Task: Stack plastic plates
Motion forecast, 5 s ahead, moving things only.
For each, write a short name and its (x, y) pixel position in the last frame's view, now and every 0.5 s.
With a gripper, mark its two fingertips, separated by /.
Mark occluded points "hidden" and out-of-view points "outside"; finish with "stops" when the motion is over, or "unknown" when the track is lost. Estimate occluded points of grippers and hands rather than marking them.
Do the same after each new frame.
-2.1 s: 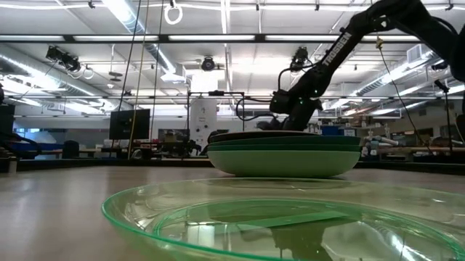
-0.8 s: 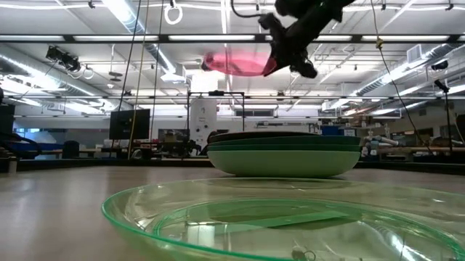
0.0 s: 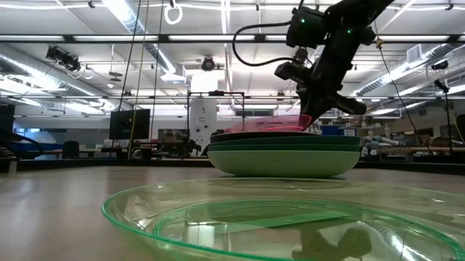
transparent pink plate: (267, 126) (266, 136) hidden hidden hidden hidden hidden hidden hidden hidden hidden
transparent green plate: (299, 225) (299, 225) (299, 225) (299, 225) (299, 225) (282, 155) (268, 120) (260, 123) hidden hidden hidden
robot's right gripper: (300, 129)/(300, 129) (293, 126)/(301, 130) (301, 61)/(311, 75) (345, 162)/(380, 191) (357, 186)/(391, 210) (384, 206)/(387, 208) (303, 84)/(303, 85) (298, 118)/(298, 118) (295, 128)/(300, 130) (291, 73)/(305, 87) outside/(284, 5)

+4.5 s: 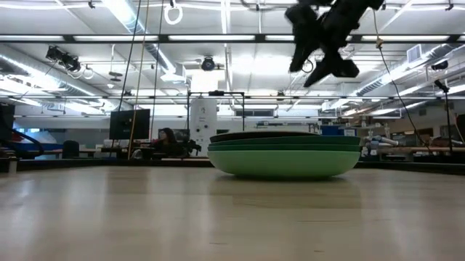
robot's left gripper: outside outside outside outside (147, 10)/(147, 9) outside outside (119, 34)/(119, 33) (120, 63)/(120, 63) stops
robot's right gripper: (291, 73)/(305, 87) outside/(284, 5) outside outside outside outside outside (365, 30)/(364, 31) (357, 84)/(357, 85) (357, 92)/(357, 92) (357, 91)/(357, 92)

